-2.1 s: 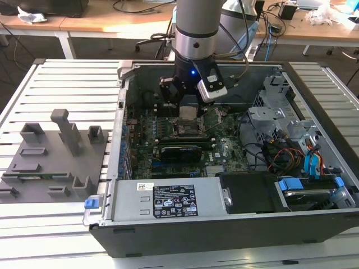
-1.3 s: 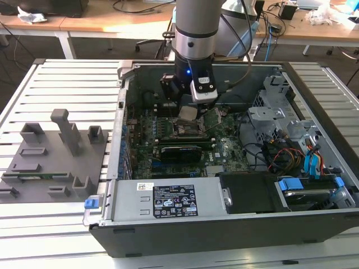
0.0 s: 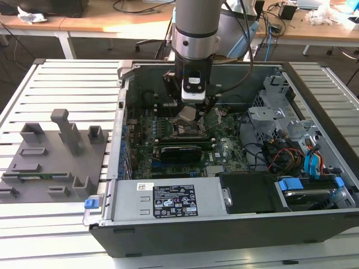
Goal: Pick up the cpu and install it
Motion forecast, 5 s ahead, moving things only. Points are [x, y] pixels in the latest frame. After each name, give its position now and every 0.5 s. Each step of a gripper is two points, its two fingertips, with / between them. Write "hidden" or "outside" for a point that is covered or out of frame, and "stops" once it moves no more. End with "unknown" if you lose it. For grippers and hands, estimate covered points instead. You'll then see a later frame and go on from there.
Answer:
gripper: [197, 120]/[181, 112] [196, 120]/[182, 112] [196, 121]/[183, 112] [195, 122]/[184, 112] [194, 123]/[185, 112] [194, 123]/[186, 112] [193, 124]/[186, 112] [192, 124]/[187, 112] stops

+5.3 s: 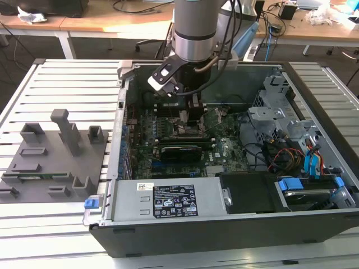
silver square CPU: [188, 116] [189, 117] [189, 118] [189, 119] [189, 120] [189, 122] stops
gripper: [191, 125]/[189, 113] [192, 126]/[190, 114] [192, 127]/[190, 115] [192, 127]/[189, 114] [191, 128]/[189, 117] [191, 130]/[189, 118] stops

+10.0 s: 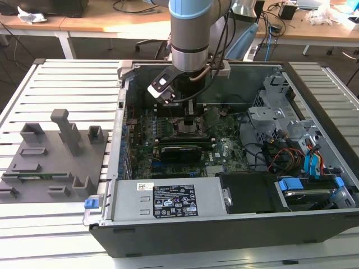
gripper: [188, 125]/[188, 124] [188, 125]/[188, 125] [188, 127]/[187, 127] [187, 128]/[187, 128] [188, 127]/[188, 127] [188, 121]/[188, 121] [189, 116]/[189, 116] stops

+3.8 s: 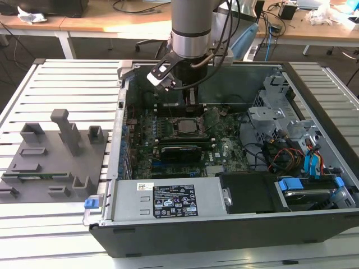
gripper: [189, 116]/[189, 116] [189, 116]/[189, 116] [189, 116]/[189, 116] [189, 113]/[189, 113] [190, 108]/[190, 108] [197, 108]/[197, 108] [208, 108]/[208, 108] [218, 108]/[218, 107] [226, 108]/[226, 108] [228, 111]/[228, 111] [226, 116]/[226, 116]

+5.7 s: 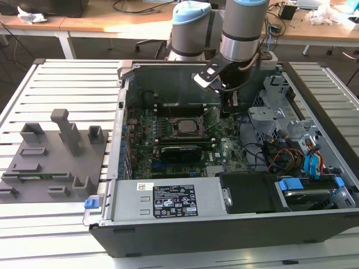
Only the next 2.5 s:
metal CPU socket cover: [211, 119] [207, 118] [201, 117] [192, 123] [188, 126] [188, 126]
gripper: [223, 118]/[223, 117] [217, 118]/[217, 117] [211, 118]/[211, 118] [205, 118]/[205, 118] stops

